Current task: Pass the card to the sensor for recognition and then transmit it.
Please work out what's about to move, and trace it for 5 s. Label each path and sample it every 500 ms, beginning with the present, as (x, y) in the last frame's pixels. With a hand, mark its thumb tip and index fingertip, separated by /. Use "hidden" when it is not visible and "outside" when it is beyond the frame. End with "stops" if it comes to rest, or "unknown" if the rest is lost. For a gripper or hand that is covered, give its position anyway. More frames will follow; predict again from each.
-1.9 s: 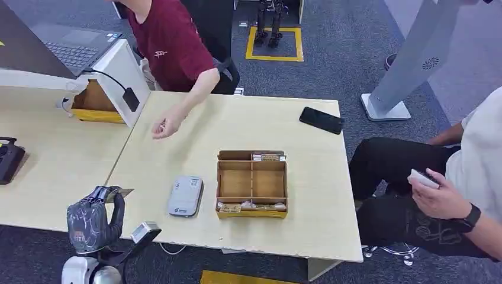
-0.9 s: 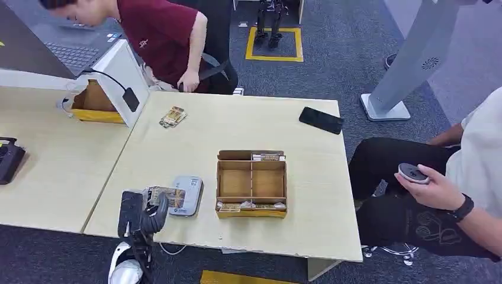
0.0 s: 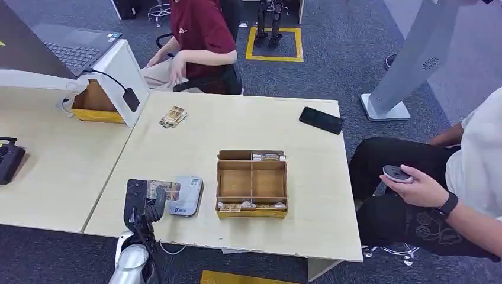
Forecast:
brown printed card: (163, 190) (170, 198) (175, 202) (178, 204) (181, 204) (183, 204) (183, 204) (157, 192) (145, 172) (146, 136) (148, 100)
white handheld controller: (398, 174) (394, 171) (391, 169) (388, 170) (388, 172) (401, 169) (427, 161) (407, 158) (379, 149) (397, 149) (416, 150)
robot hand: (160, 187)/(154, 186) (166, 194)/(160, 192) (171, 198)/(165, 196) (174, 201)/(167, 196) (178, 202)/(169, 195) (181, 202)/(172, 194) (179, 201)/(170, 197) (152, 189)/(143, 186) (140, 176)/(128, 170) (145, 167)/(118, 156) (149, 158)/(109, 141)
left hand of person in maroon: (184, 76)/(172, 87) (166, 85)/(159, 90) (153, 86)/(148, 90) (150, 85)/(146, 90) (144, 74)/(139, 80) (144, 73)/(144, 81) (154, 83)/(160, 91) (165, 94)/(169, 102) (169, 104)/(171, 110) (164, 99)/(166, 104) (159, 95)/(161, 98)
right hand of person in maroon: (153, 63)/(147, 67) outside outside outside outside (149, 71)/(144, 75) (152, 76)/(146, 80) (151, 78)/(146, 80) (158, 80)/(148, 79) stops
left hand of person in white: (402, 167)/(380, 177) (398, 164)/(378, 173) (395, 162)/(376, 172) (391, 163)/(374, 172) (391, 164)/(374, 173) (406, 162)/(385, 169) (435, 156)/(408, 158) (412, 149)/(389, 156) (387, 144)/(365, 146) (407, 146)/(383, 145) (427, 148)/(401, 144)

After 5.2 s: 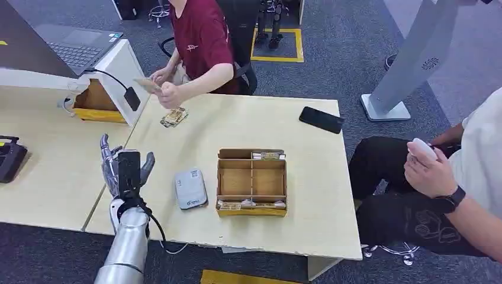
brown printed card: (148, 86) (149, 30) (146, 32) (156, 22) (159, 23) (158, 20) (157, 17) (157, 20) (156, 47) (154, 89) (147, 122)
white handheld controller: (424, 150) (486, 158) (453, 155) (426, 153) (421, 153) (413, 154) (408, 155) (406, 155) stops
robot hand: (151, 154)/(105, 135) (177, 187)/(134, 145) (218, 249)/(211, 210) (227, 234)/(229, 195) (232, 235)/(241, 199) (228, 228)/(234, 190) (227, 224)/(230, 185) (228, 224)/(230, 184) (226, 222)/(227, 182) (227, 221)/(227, 185) (227, 219)/(229, 190)
left hand of person in maroon: (157, 93)/(159, 96) (154, 38)/(153, 42) (151, 37)/(151, 42) (162, 27)/(159, 31) (165, 29)/(162, 33) (163, 27)/(161, 31) (162, 24)/(160, 27) (162, 26)/(160, 30) (161, 49)/(162, 54) (161, 65)/(163, 66) (163, 45)/(158, 39)
right hand of person in maroon: (160, 80)/(151, 81) (206, 67)/(194, 67) outside (206, 73)/(197, 71) (204, 72)/(194, 70) (202, 68)/(192, 67) (199, 63)/(189, 66) (198, 61)/(189, 66) (193, 60)/(186, 63) (180, 51)/(173, 54) (166, 36)/(156, 37)
left hand of person in white: (435, 149)/(409, 144) (490, 153)/(473, 151) (458, 151)/(444, 149) (431, 151)/(416, 147) (426, 151)/(410, 147) (418, 152)/(403, 149) (413, 153)/(398, 150) (410, 154)/(395, 151) (408, 154)/(394, 151) stops

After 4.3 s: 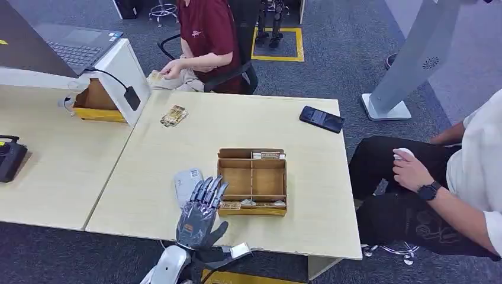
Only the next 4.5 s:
brown printed card: (157, 76) (150, 109) (147, 122) (147, 122) (147, 122) (147, 122) (147, 122) (147, 122) (146, 123) (144, 123)
tan printed card: (231, 207) (231, 207) (232, 208) (231, 200) (230, 188) (207, 168) (171, 143) (154, 126) (164, 119) (170, 115)
white handheld controller: (404, 155) (403, 155) (403, 156) (404, 148) (404, 134) (391, 131) (369, 135) (357, 147) (358, 160) hidden
robot hand: (227, 222)/(227, 184) (227, 220)/(228, 188) (223, 215)/(227, 199) (220, 203)/(224, 196) (219, 189)/(221, 182) (199, 170)/(199, 162) (166, 147)/(163, 139) (149, 135)/(143, 123) (128, 147)/(107, 119) (91, 160)/(53, 119)
left hand of person in maroon: (161, 72)/(165, 77) (162, 53)/(160, 50) (167, 41)/(162, 42) (175, 36)/(172, 39) (183, 33)/(184, 31) (179, 56)/(182, 56) (166, 98)/(172, 104) (160, 122)/(166, 129) (166, 115)/(169, 122) (171, 107)/(175, 117)
right hand of person in maroon: (186, 57)/(180, 60) (171, 42)/(163, 44) (178, 25)/(167, 24) (183, 23)/(173, 23) (179, 31)/(171, 36) (176, 47)/(168, 54) (173, 70)/(167, 76) (171, 83)/(165, 88) stops
left hand of person in white: (408, 154)/(394, 150) (408, 156)/(393, 153) (408, 157)/(393, 155) (409, 149)/(392, 147) (410, 136)/(392, 133) (398, 132)/(379, 131) (377, 135)/(357, 136) (366, 144)/(344, 147) (367, 154)/(344, 159) outside

